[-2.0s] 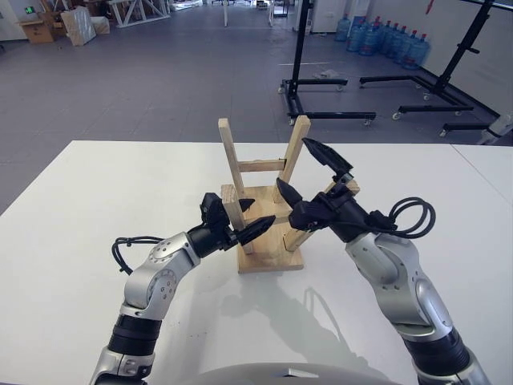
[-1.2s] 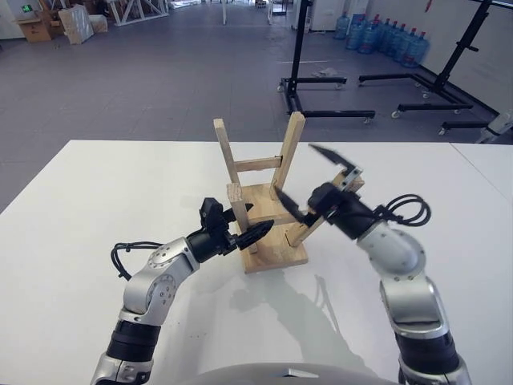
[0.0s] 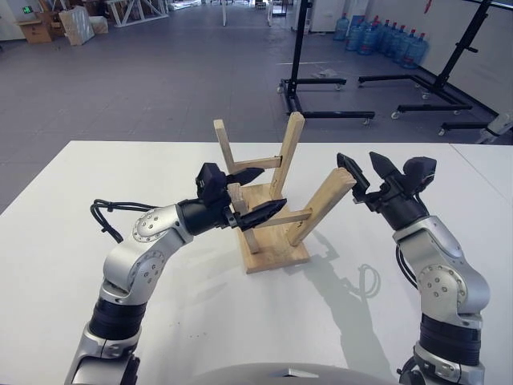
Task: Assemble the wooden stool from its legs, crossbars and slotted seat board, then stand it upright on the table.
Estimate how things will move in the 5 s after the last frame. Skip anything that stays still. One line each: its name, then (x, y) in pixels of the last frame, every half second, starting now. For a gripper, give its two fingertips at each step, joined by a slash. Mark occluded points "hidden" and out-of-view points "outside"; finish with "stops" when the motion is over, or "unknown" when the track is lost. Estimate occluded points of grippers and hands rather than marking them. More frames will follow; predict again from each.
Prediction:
wooden stool: (274, 205) (273, 201) (265, 197) (265, 197) (268, 196) (269, 196) (269, 196) (258, 200) (252, 206) (248, 213) (248, 213)
left gripper: (265, 169)/(287, 200) (262, 166)/(282, 197) (245, 162)/(265, 188) (220, 34)/(253, 61) (240, 76)/(270, 96) (256, 115)/(282, 134) (256, 144)/(273, 183) (259, 167)/(280, 192) (251, 172)/(273, 193) (241, 173)/(263, 191) (244, 171)/(265, 190)
right gripper: (338, 153)/(370, 152) (335, 153)/(370, 148) (315, 171)/(346, 157) (346, 63)/(384, 53) (343, 64)/(372, 61) (337, 88)/(359, 85) (321, 204)/(341, 171) (279, 249)/(291, 210) (283, 246)/(294, 211) (299, 230)/(310, 203) (287, 226)/(298, 201)

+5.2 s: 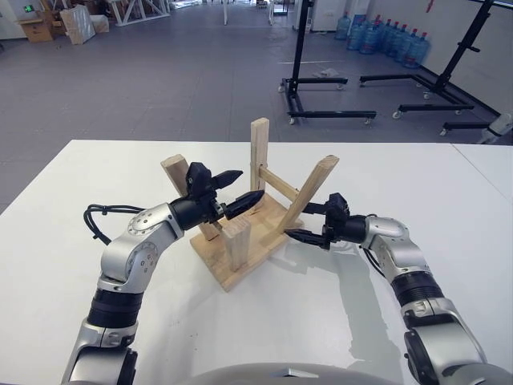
wooden stool: (248, 213) (246, 220) (237, 217) (242, 226) (255, 225) (267, 224) (277, 223) (277, 223) (277, 223) (277, 225) (281, 187)
left gripper: (243, 172)/(265, 191) (212, 152)/(233, 170) (127, 180)/(149, 208) (155, 207)/(172, 234) (160, 198)/(176, 227) (164, 189)/(180, 220) (174, 193)/(188, 226) (211, 237)/(218, 274) (224, 239)/(232, 272) (226, 248)/(233, 264) (216, 202)/(222, 202)
right gripper: (284, 231)/(294, 206) (285, 248)/(290, 232) (281, 252)/(284, 241) (292, 250)/(295, 240) (306, 234)/(309, 226) (320, 218)/(324, 213) (334, 214)/(337, 208) (341, 256)/(345, 233) (327, 265)/(333, 241) (320, 267)/(327, 249) (347, 200)/(349, 200)

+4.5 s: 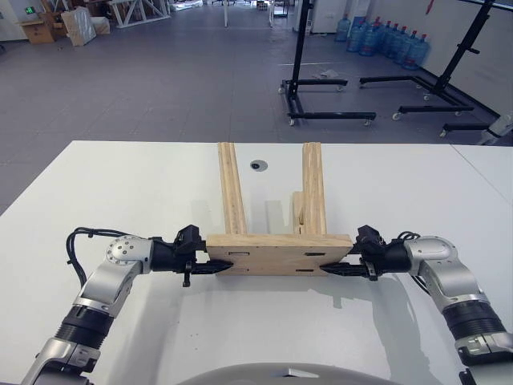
wooden stool: (277, 225) (281, 187) (285, 155) (274, 165) (272, 169) (270, 176) (281, 178) (295, 179) (307, 180) stops
left gripper: (226, 248)/(233, 264) (216, 202)/(222, 202) (209, 158)/(214, 147) (200, 150)/(194, 126) (204, 143)/(197, 113) (212, 144)/(207, 116) (215, 140)/(213, 116) (217, 134)/(217, 114) (218, 128)/(221, 111) (227, 144)/(231, 138) (235, 146)/(242, 151)
right gripper: (320, 267)/(327, 249) (347, 200)/(349, 200) (369, 142)/(366, 155) (344, 147)/(341, 161) (336, 144)/(333, 158) (335, 140)/(330, 158) (351, 136)/(341, 161) (373, 132)/(355, 164) (392, 130)/(367, 168) (364, 169)/(354, 189) (322, 187)/(336, 183)

